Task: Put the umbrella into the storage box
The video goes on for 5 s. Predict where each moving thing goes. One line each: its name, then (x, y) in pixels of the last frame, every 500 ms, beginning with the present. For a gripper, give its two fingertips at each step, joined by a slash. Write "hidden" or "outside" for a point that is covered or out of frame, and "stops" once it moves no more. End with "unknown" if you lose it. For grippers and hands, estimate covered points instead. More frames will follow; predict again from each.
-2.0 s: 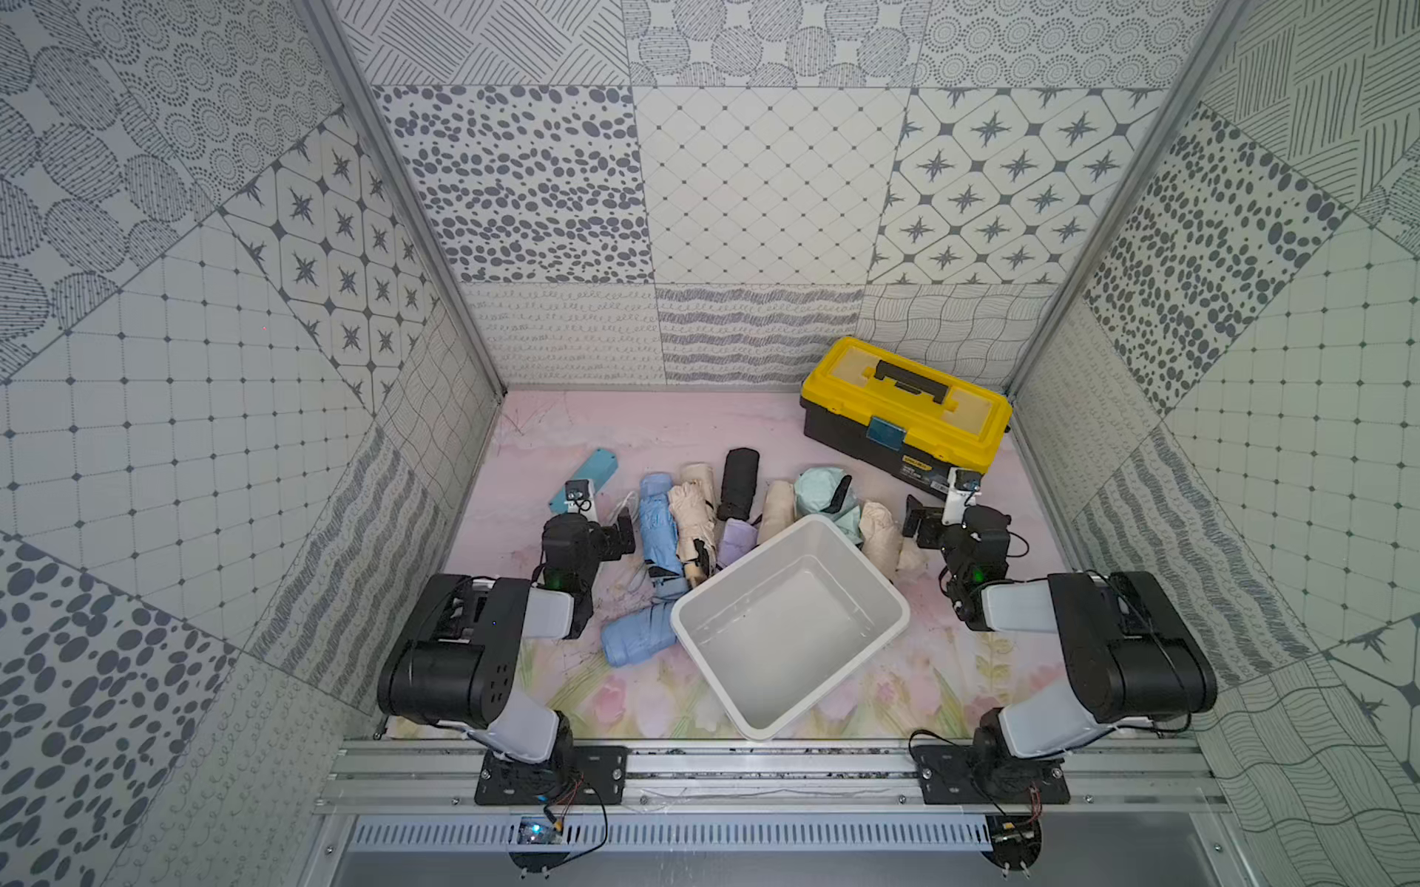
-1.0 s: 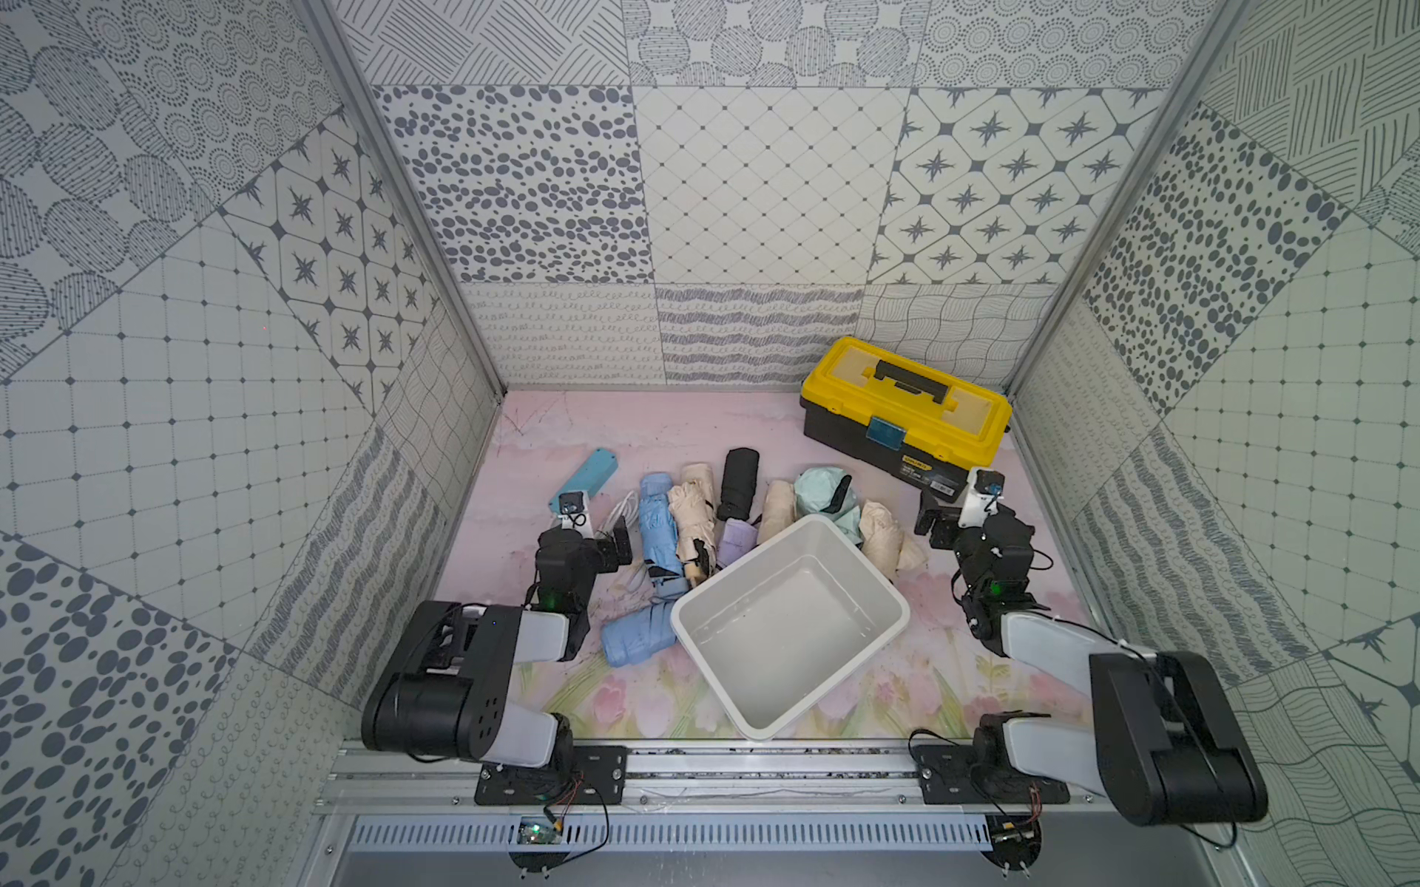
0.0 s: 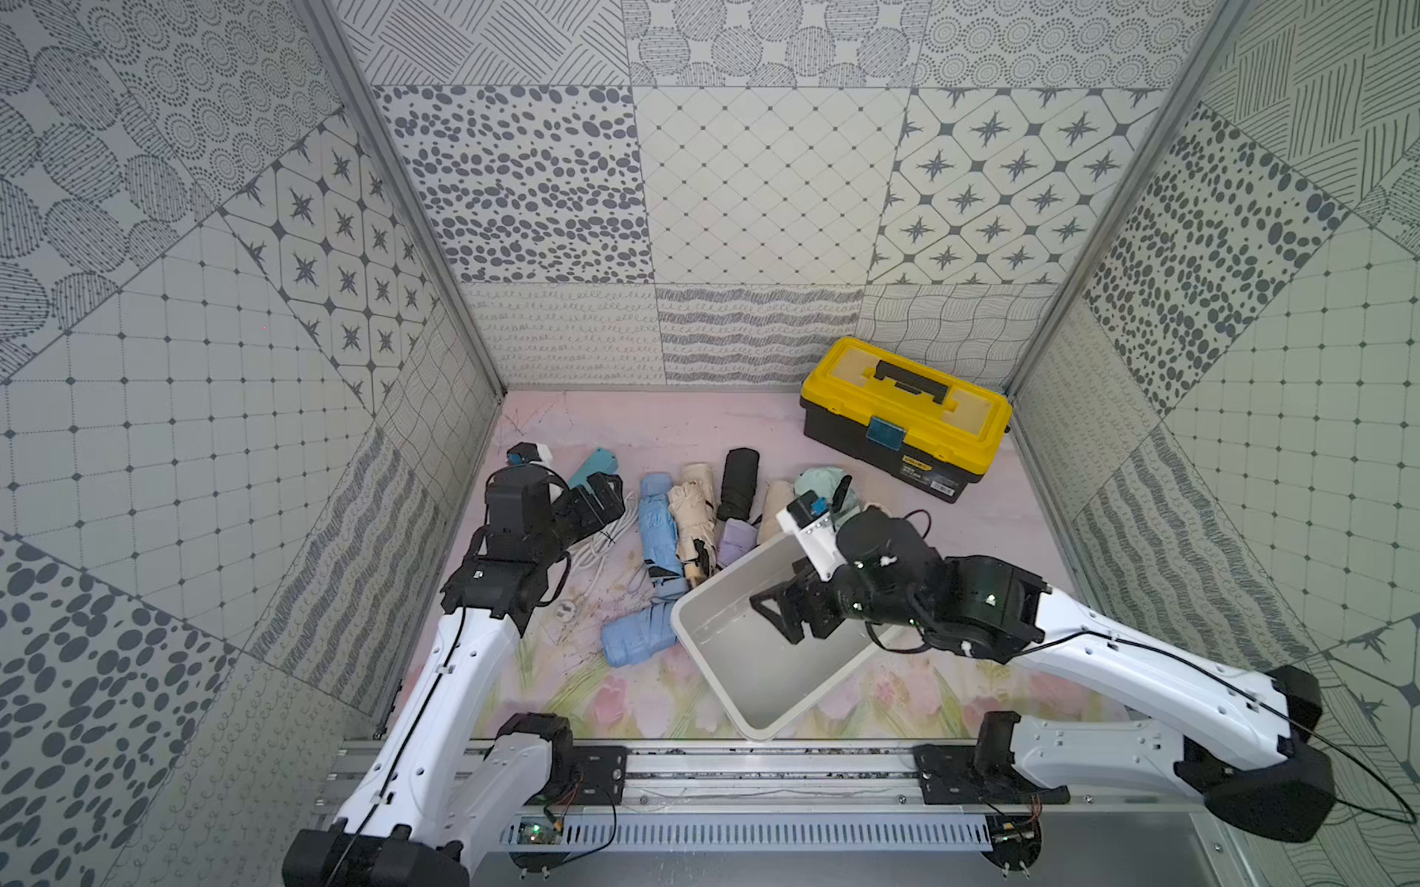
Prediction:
white plastic storage box: (790, 623) (790, 623) (790, 623) (805, 608) stops
robot's left gripper: (567, 503)/(613, 479) (582, 544)/(623, 513) (585, 560)/(624, 527) (587, 564)/(624, 531) (599, 558)/(636, 528) (628, 525)/(669, 505) (640, 513)/(670, 501) (640, 514)/(666, 504) (649, 511)/(665, 504) (630, 521)/(646, 513) (621, 540)/(655, 520)
robot's right gripper: (752, 601)/(795, 569) (705, 696)/(744, 652) (705, 694)/(734, 663) (714, 658)/(727, 647) (701, 629)/(740, 601) (747, 574)/(791, 553) stops

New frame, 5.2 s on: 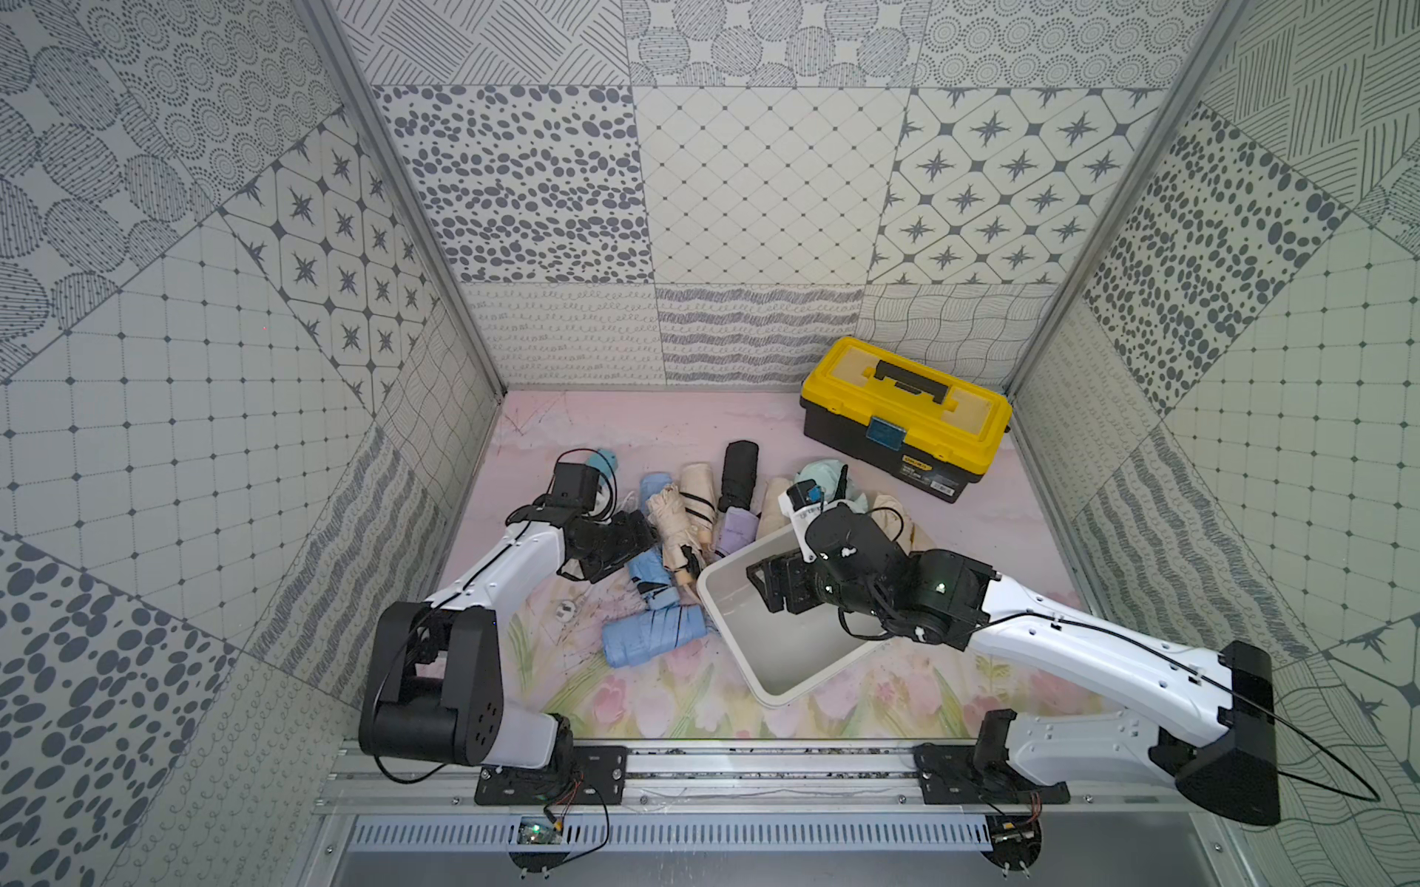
blue folded umbrella with dark trim: (643, 557) (641, 557) (637, 557) (632, 537) (650, 508) (685, 495) (721, 493) (738, 495) (744, 495) (760, 493) (773, 509)
robot's left gripper: (622, 557)/(655, 536) (627, 567)/(656, 547) (635, 566)/(650, 555) (614, 535)/(629, 522) (636, 500)/(642, 482) (687, 496)/(688, 475) (719, 493)/(719, 471) (731, 497)/(730, 475) (735, 504)/(732, 466) (724, 509)/(718, 454) (677, 480)/(721, 473)
robot's right gripper: (748, 572)/(792, 556) (748, 571)/(792, 557) (748, 571)/(792, 557) (739, 569)/(782, 555) (709, 556)/(749, 528) (748, 561)/(786, 523) (747, 540)/(780, 499) (730, 516)/(749, 480) (734, 506)/(745, 483) (748, 499)/(760, 480) (799, 505)/(812, 492)

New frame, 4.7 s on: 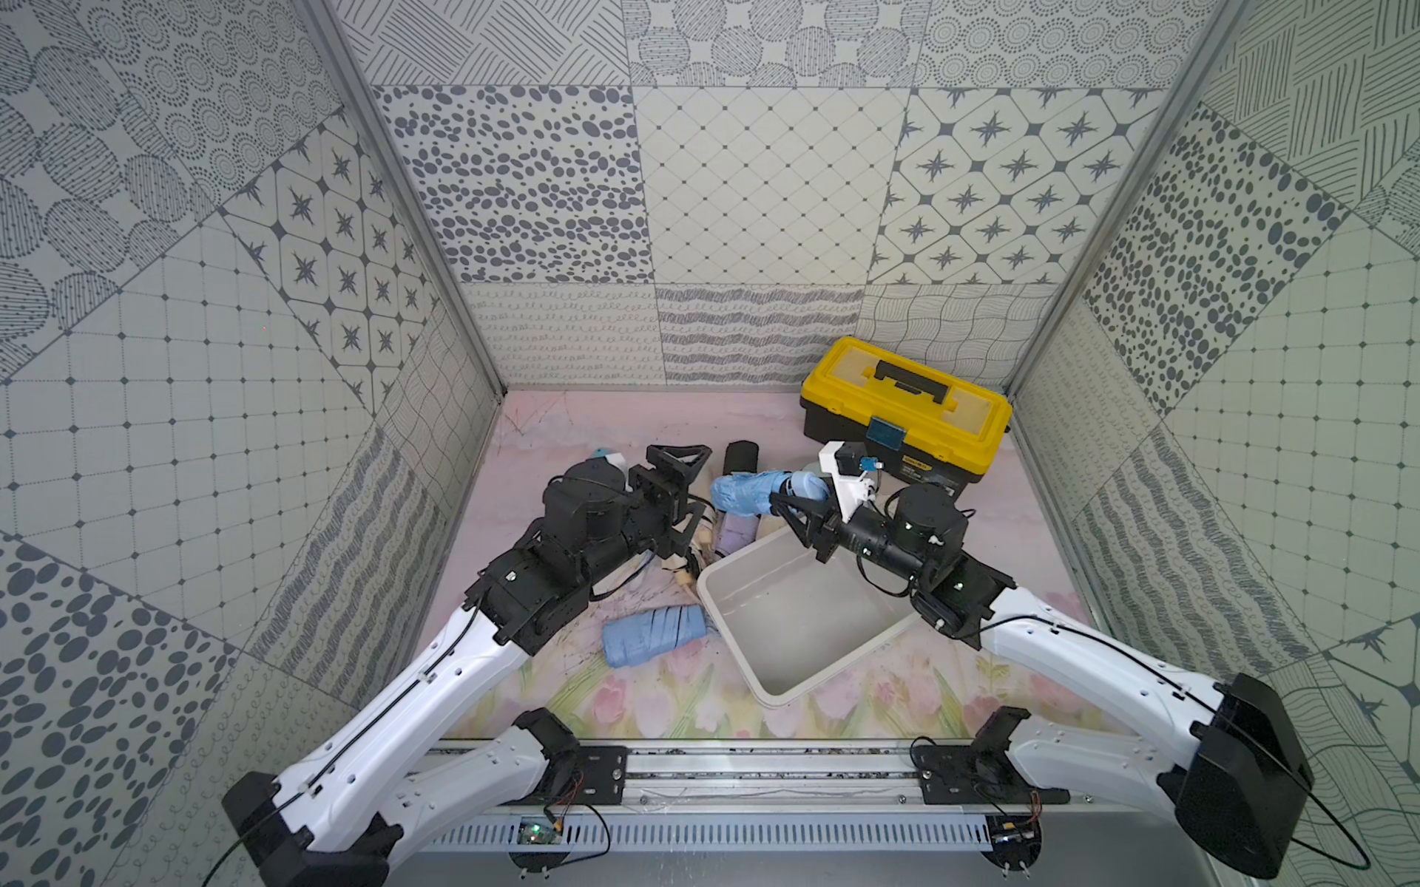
blue folded umbrella with dark trim: (770, 490) (775, 521) (776, 546) (766, 545) (769, 535) (773, 506) (769, 487) (774, 491) (804, 539) (785, 606) (769, 622)
robot's left gripper: (699, 501)/(703, 451) (687, 495)/(736, 525) (733, 558)/(751, 617) (750, 575)/(757, 617) (757, 573)/(761, 592) (771, 550)/(777, 563) (778, 532)/(783, 542) (769, 522)/(782, 554) (720, 555)/(744, 559) (698, 634)/(727, 609) (718, 618)/(730, 604)
robot's right gripper: (770, 497)/(784, 482) (804, 525)/(813, 510) (784, 540)/(787, 525) (775, 540)/(777, 526) (775, 536)/(780, 512) (780, 542)/(795, 520) (751, 504)/(764, 494) (746, 492)/(753, 487) (790, 562)/(803, 556) (765, 622)/(779, 615) (753, 638)/(767, 630)

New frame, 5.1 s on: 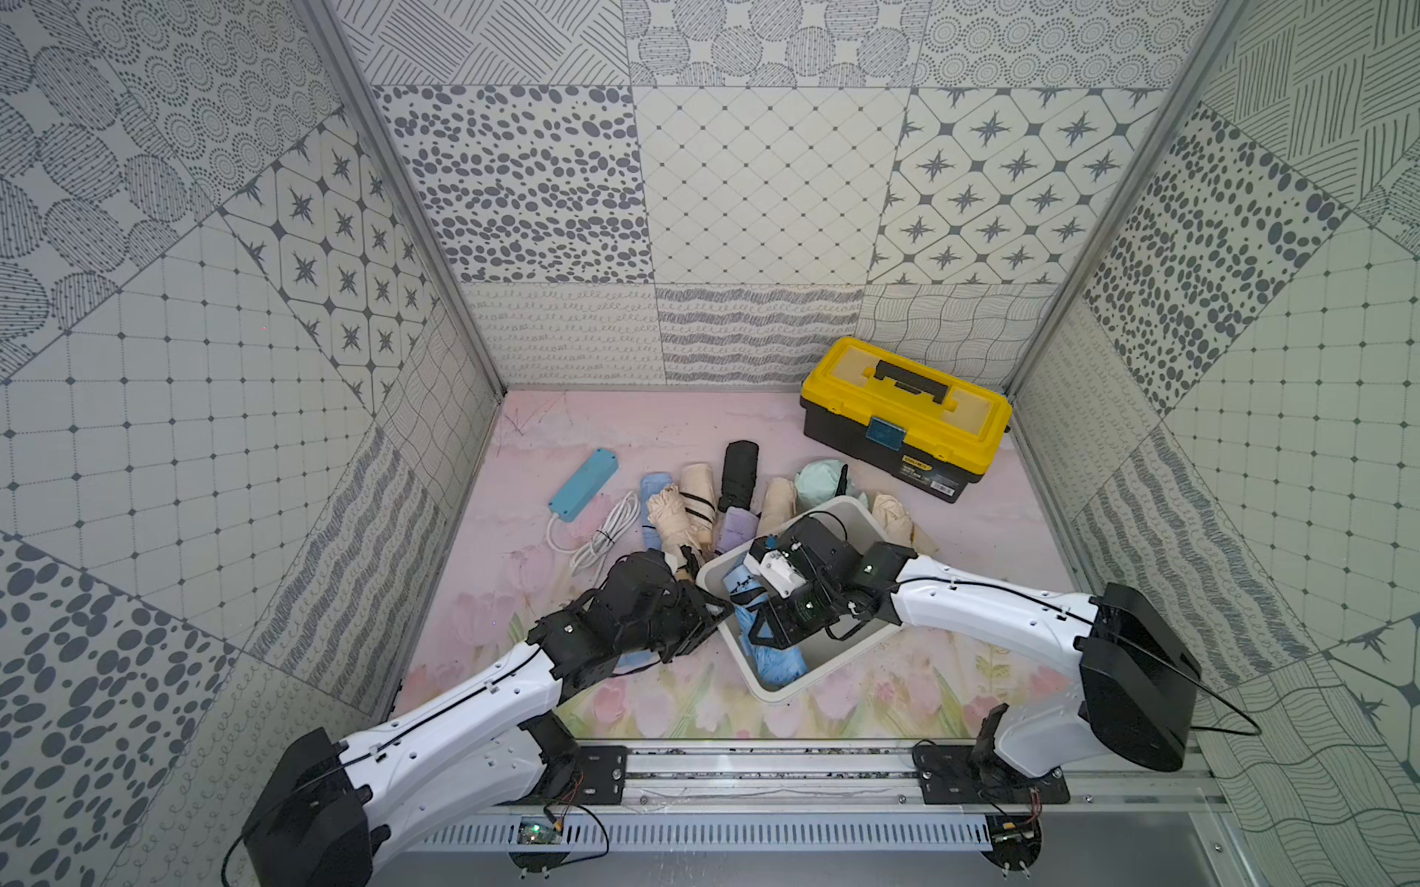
periwinkle blue sleeved umbrella: (652, 632) (652, 632) (652, 632) (652, 632) (652, 632) (652, 632) (652, 632) (651, 625) (649, 609) (647, 593) (648, 568)
robot's left gripper: (723, 612)/(731, 602) (725, 602)/(730, 597) (720, 602)/(729, 595) (709, 587)/(744, 568) (649, 552)/(697, 575) (610, 613)/(637, 666) (628, 606)/(645, 660) (638, 607)/(651, 658) (640, 617)/(648, 649) (621, 602)/(633, 633) (610, 551)/(633, 578)
robot's right gripper: (750, 640)/(765, 633) (743, 637)/(777, 626) (765, 603)/(801, 592) (792, 585)/(829, 575) (813, 570)/(851, 554) (825, 573)/(864, 556) (826, 574)/(865, 558) (827, 577)/(866, 561) (833, 579)/(871, 562) (834, 578)/(872, 561) (801, 569)/(834, 549)

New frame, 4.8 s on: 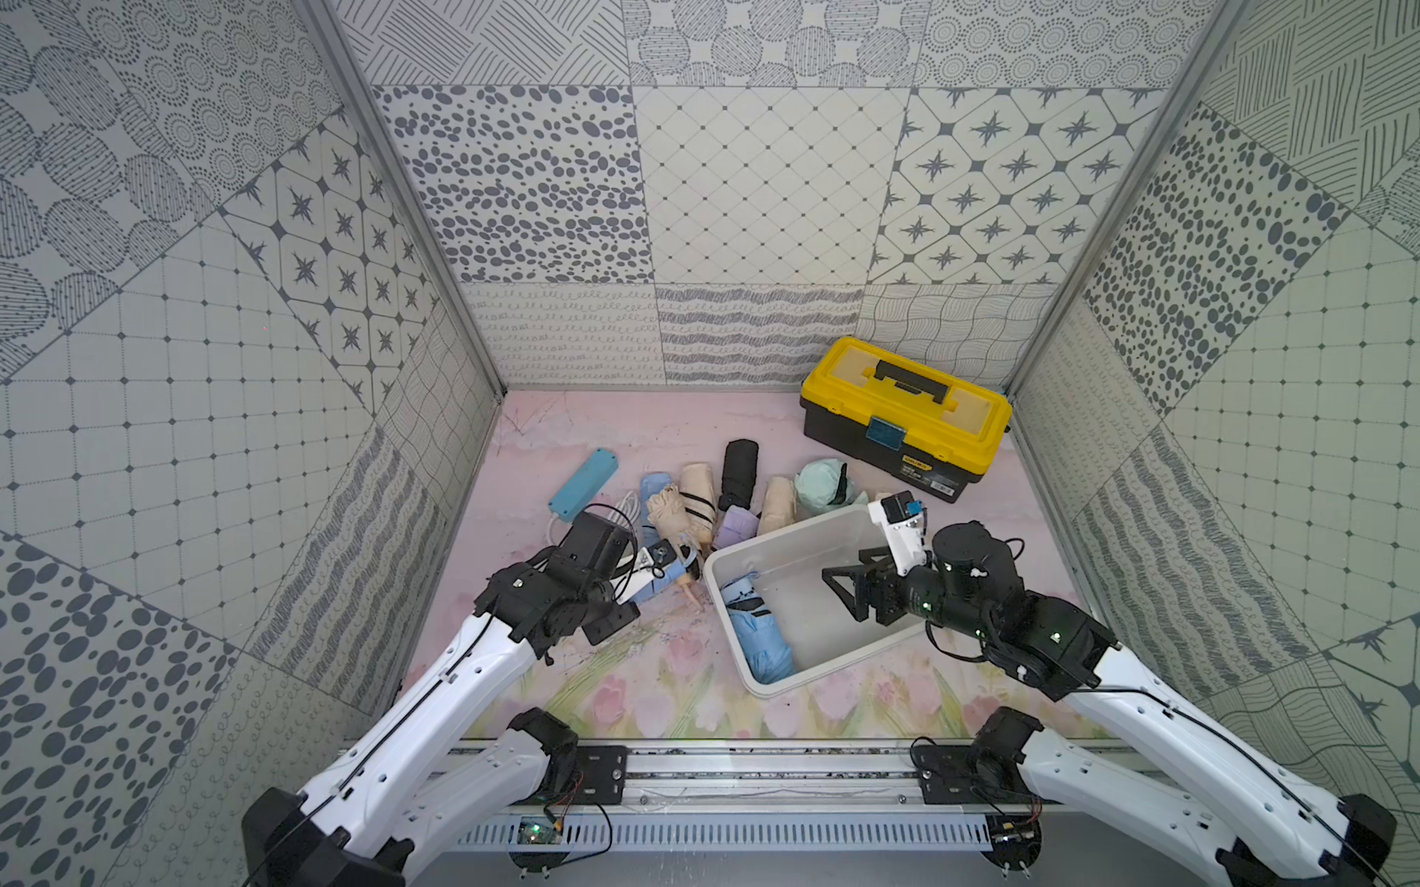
periwinkle blue sleeved umbrella: (646, 583) (652, 545) (661, 515) (678, 510) (692, 510) (758, 519) (821, 536) (824, 578) (813, 602) (795, 612) (796, 616)
robot's left gripper: (610, 573)/(628, 602) (622, 536)/(649, 559) (649, 531)/(676, 548) (667, 525)/(694, 542) (676, 523)/(711, 547) (666, 510)/(717, 544) (656, 546)/(702, 552) (684, 607)/(715, 589) (712, 599)/(732, 586) (722, 593)/(736, 584) (723, 589)/(739, 579)
robot's right gripper: (823, 575)/(858, 557) (732, 567)/(764, 541) (671, 539)/(705, 518) (656, 512)/(688, 501) (671, 499)/(686, 497) (715, 497)/(726, 498) (808, 516)/(820, 516) (801, 566)/(814, 563) (783, 587)/(795, 582) (771, 602)/(783, 597) (759, 593)/(791, 582)

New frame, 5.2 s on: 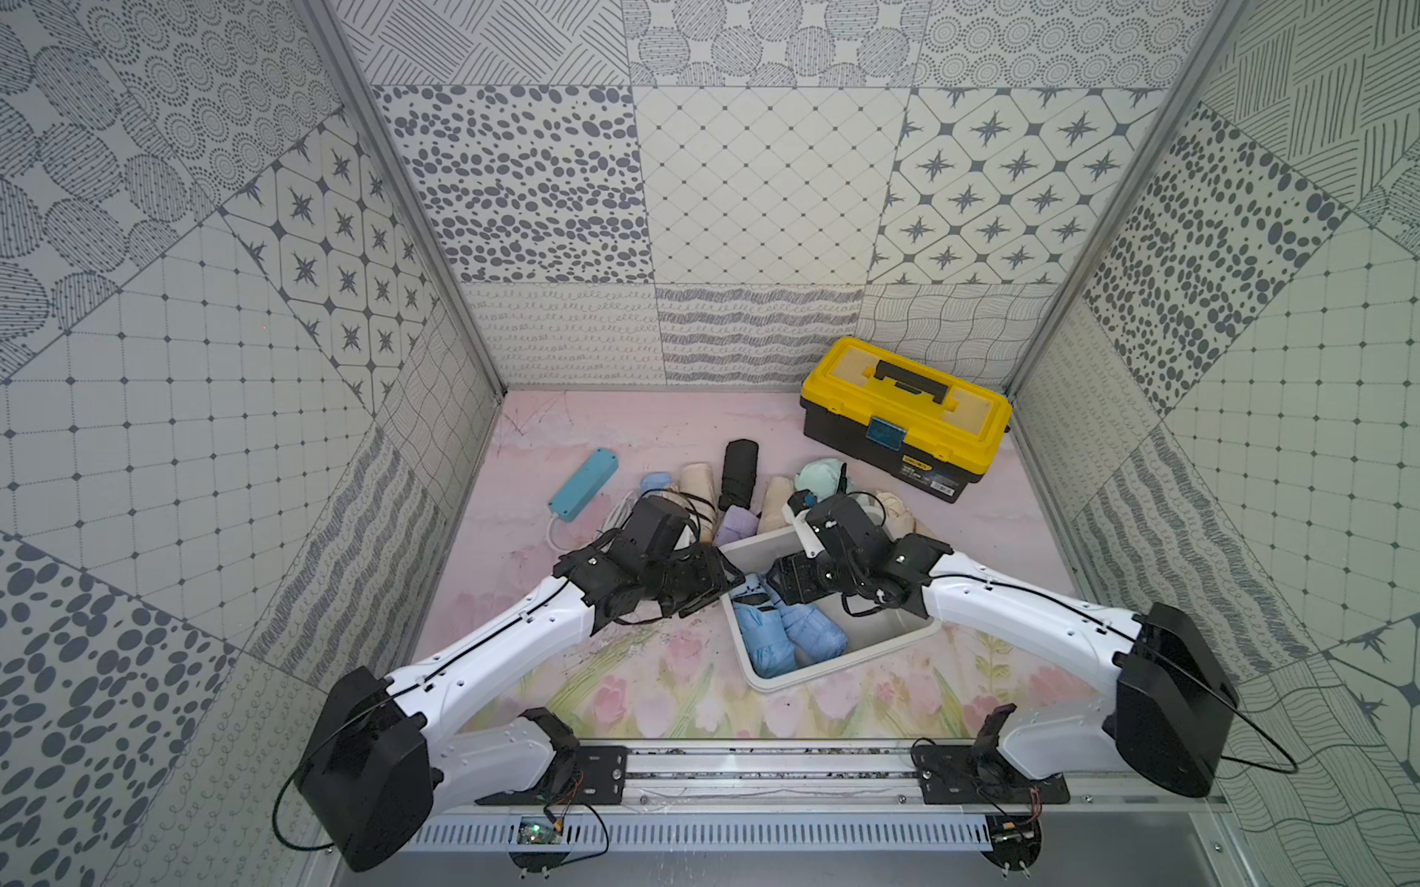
beige folded umbrella: (677, 537) (677, 541) (677, 541) (677, 541) (677, 541) (681, 524) (687, 494) (754, 457) (768, 428) (761, 423) (753, 420)
robot's left gripper: (722, 586)/(743, 573) (694, 541)/(729, 521) (646, 516)/(691, 490) (650, 516)/(691, 497) (665, 511)/(688, 501) (655, 490)/(673, 482) (650, 458)/(662, 443) (716, 439)/(722, 423) (723, 423)/(723, 408) (710, 423)/(706, 409) (710, 431)/(705, 414)
robot's right gripper: (767, 579)/(802, 567) (808, 547)/(847, 535) (811, 549)/(850, 538) (809, 552)/(848, 541) (807, 551)/(845, 542) (810, 545)/(848, 537) (779, 509)/(809, 515) (730, 497)/(745, 523) (759, 447)/(762, 478) (752, 410)/(751, 435) (752, 412)/(752, 425)

